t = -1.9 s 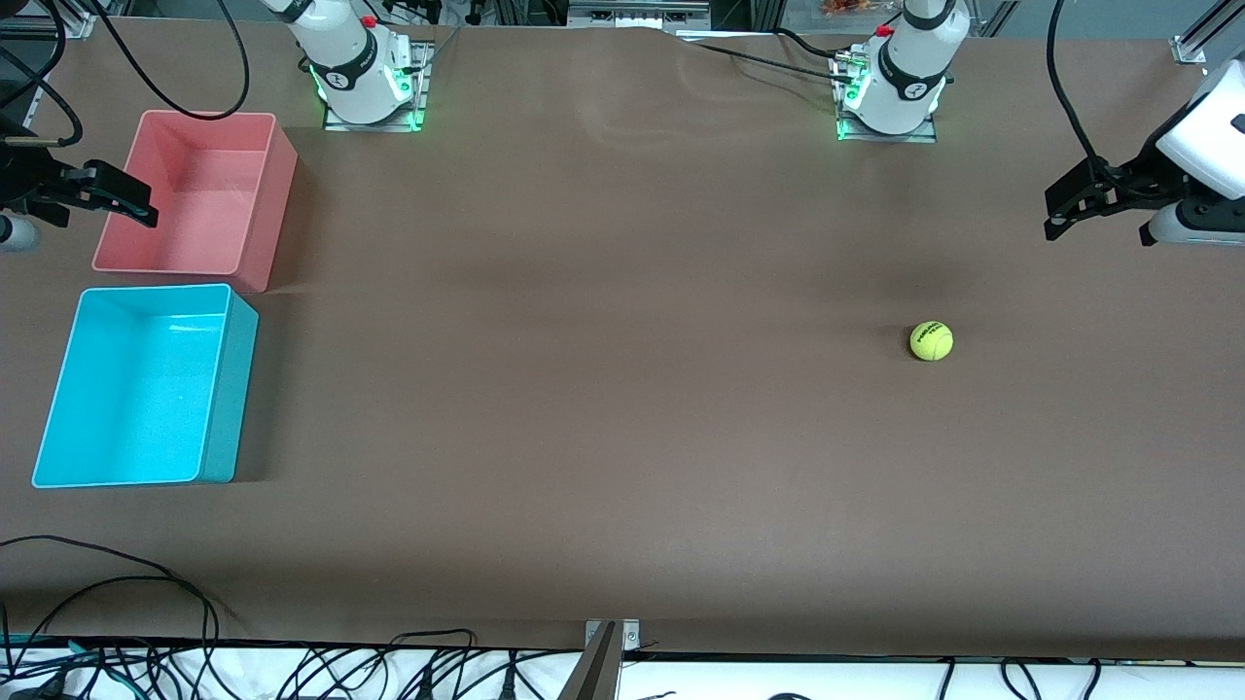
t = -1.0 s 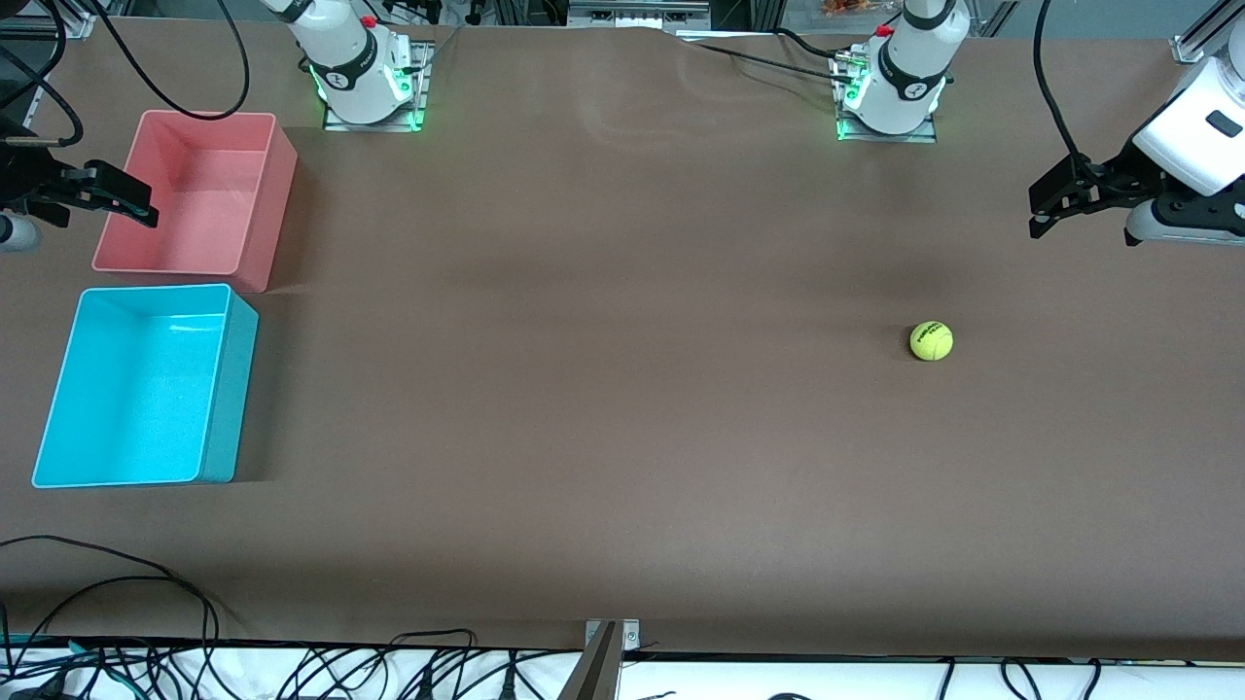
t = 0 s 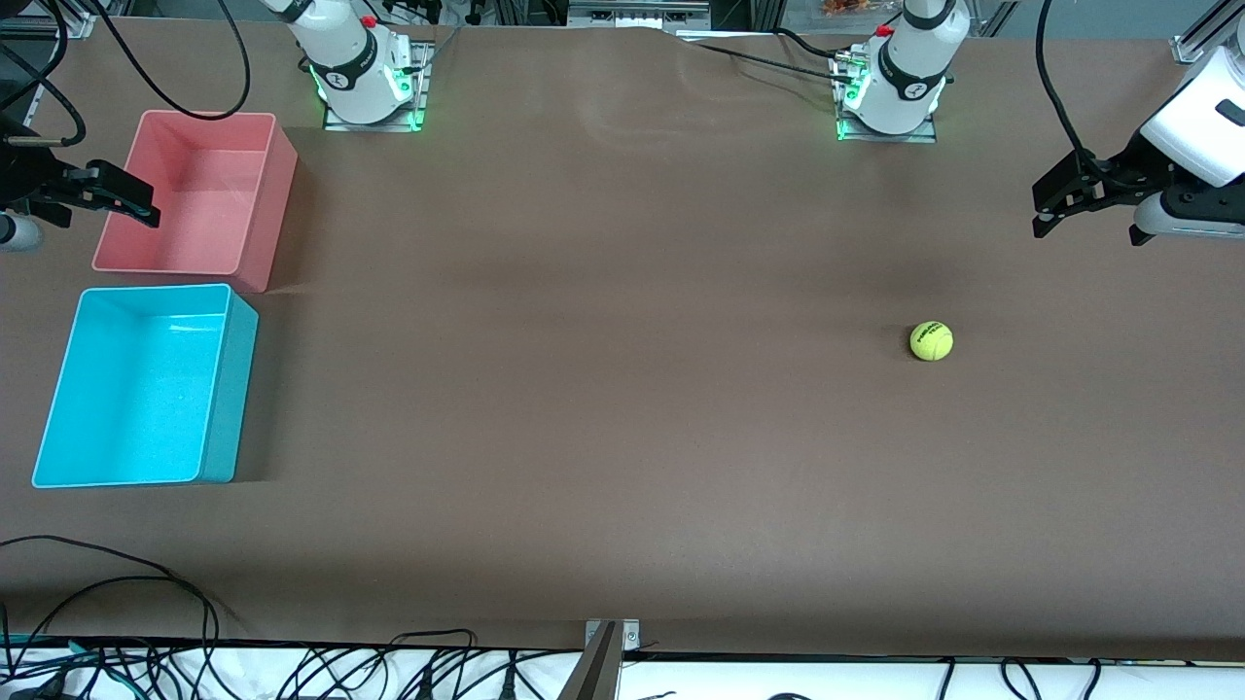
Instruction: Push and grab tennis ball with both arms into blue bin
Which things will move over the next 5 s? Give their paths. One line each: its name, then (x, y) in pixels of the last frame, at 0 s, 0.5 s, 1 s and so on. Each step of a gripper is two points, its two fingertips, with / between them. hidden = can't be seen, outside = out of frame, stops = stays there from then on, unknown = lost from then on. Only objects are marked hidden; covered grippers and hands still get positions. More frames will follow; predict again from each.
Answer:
robot's left gripper: (1048, 228)/(1137, 237) (1047, 228)/(1137, 236) (1049, 229)/(1138, 237) (1058, 230)/(1147, 237) (1058, 227)/(1147, 233) (1062, 233)/(1148, 238) (1061, 278)/(1136, 283) (1012, 301)/(1078, 305) (978, 317)/(1037, 320) (966, 320)/(1021, 321) (960, 318)/(1001, 321)

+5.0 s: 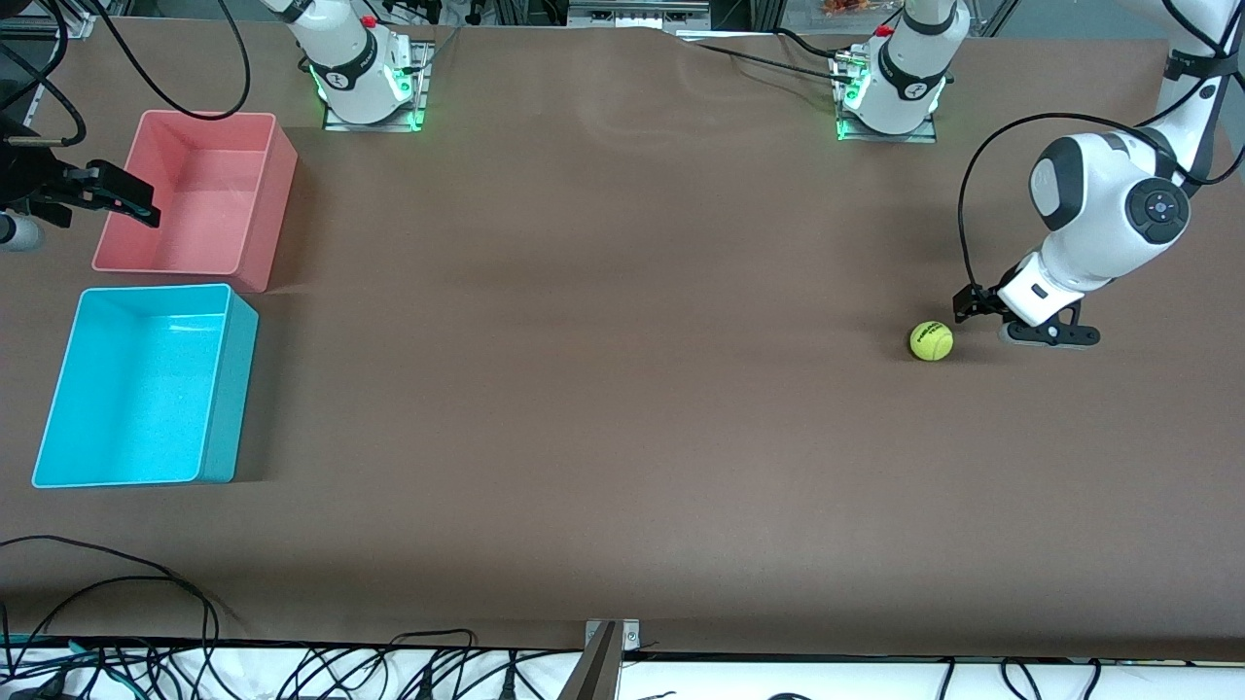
robot's left gripper: (960, 318)/(1003, 322) (981, 322)/(984, 323) (982, 321)/(982, 322) (986, 341)/(986, 341) (988, 351)/(988, 351) (980, 350)/(980, 351) (979, 349)/(979, 349) stops

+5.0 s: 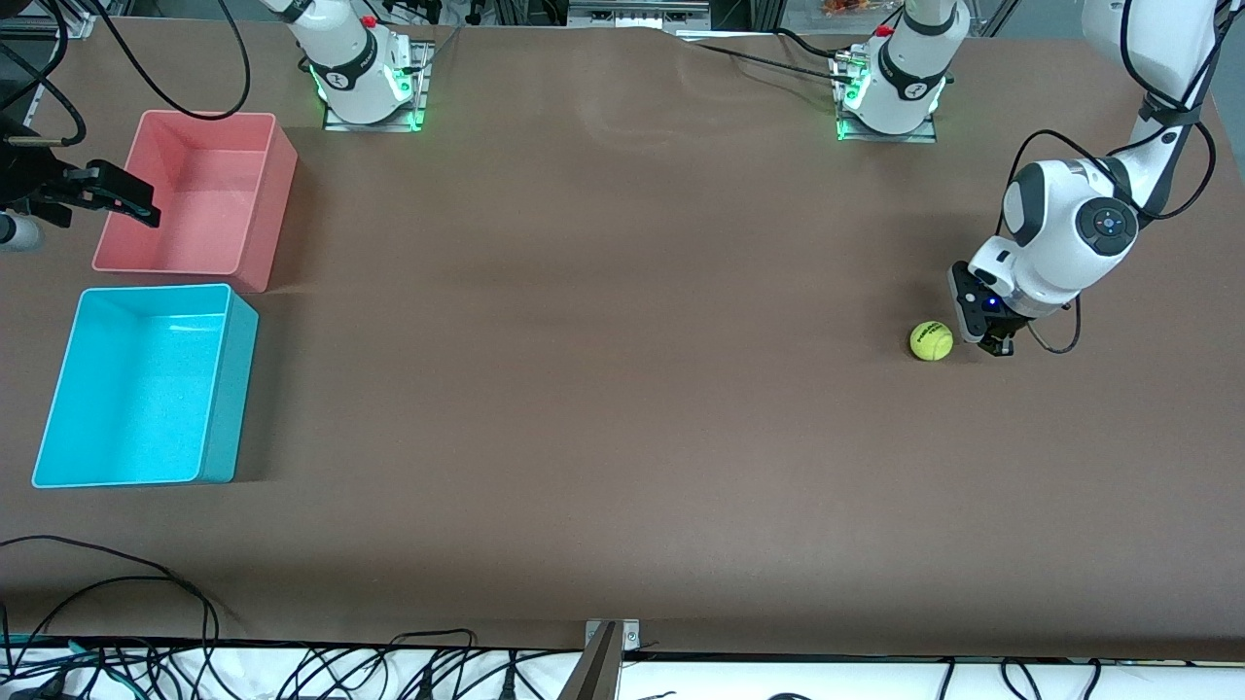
yellow tennis ball: (932, 340) (932, 340) (932, 340) (932, 340) (932, 340) (932, 340) (932, 340) (932, 340) (820, 342) (719, 338) (637, 328)
robot's left gripper: (972, 342)/(973, 342) (972, 342)/(973, 342) (972, 342)/(973, 342) (972, 342)/(973, 342) (972, 342)/(973, 342) (975, 342)/(975, 342) (998, 339)/(998, 339) (957, 341)/(957, 341) (847, 335)/(848, 335) (867, 344)/(867, 344) (919, 347)/(919, 347)

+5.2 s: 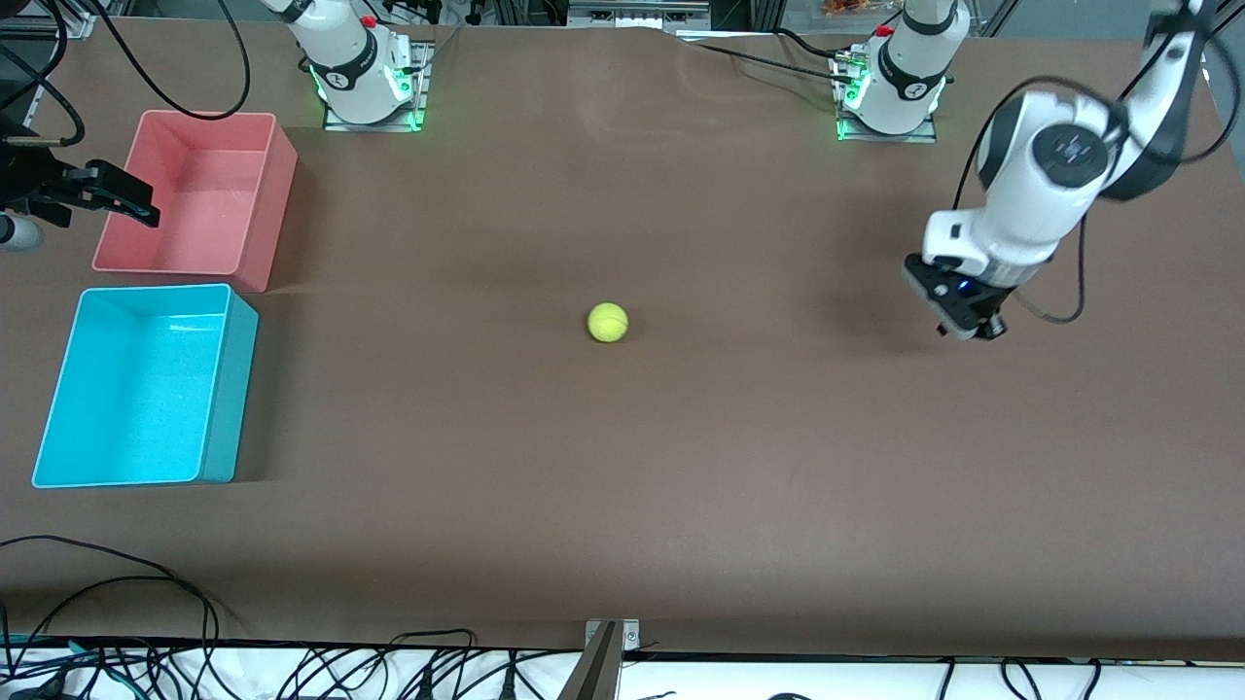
yellow tennis ball: (607, 323) (553, 317) (516, 315) (494, 315) (492, 315) (498, 316) (504, 317) (504, 317) (495, 323) (430, 335) (297, 317)
robot's left gripper: (949, 330)/(950, 331) (987, 257)/(1016, 274) (1051, 200)/(1107, 215) (1026, 177)/(1100, 182) (1025, 190)/(1101, 190) (1021, 206)/(1096, 204) (1025, 211)/(1100, 209) (1038, 227)/(1115, 224) (1049, 232)/(1126, 228) stops
robot's right gripper: (71, 219)/(153, 219) (153, 226)/(225, 220) (302, 267)/(364, 256) (398, 270)/(456, 264) (434, 278)/(487, 272) (458, 297)/(509, 291) (475, 308)/(525, 303) (481, 318)/(526, 313) (483, 325)/(517, 321) (413, 336)/(452, 330) (269, 316)/(310, 307)

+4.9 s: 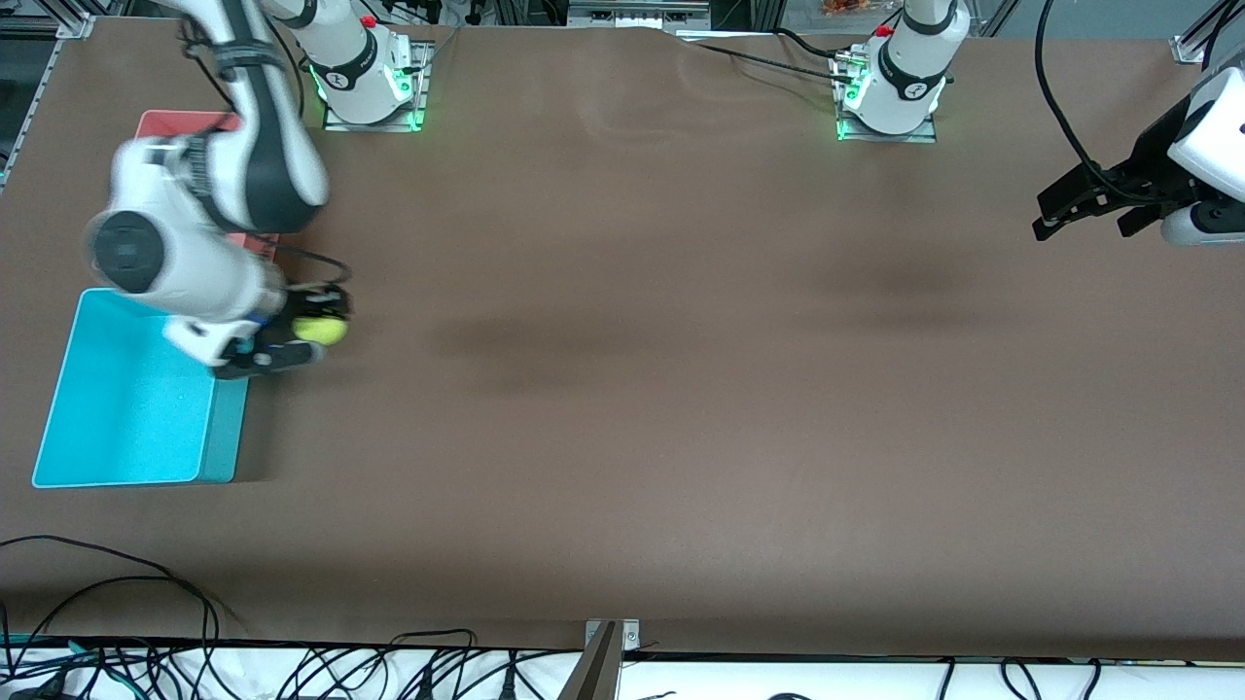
yellow tennis ball: (321, 323) (193, 290) (186, 301) (192, 313) (206, 323) stops
robot's right gripper: (297, 322)/(338, 314) (172, 292)/(211, 280) (149, 302)/(183, 287) (174, 316)/(204, 302) (169, 324)/(211, 304) (155, 334)/(198, 311) (118, 332)/(170, 307) (111, 322)/(176, 301) (168, 269)/(244, 261) (93, 207)/(175, 203) (94, 221)/(172, 219)

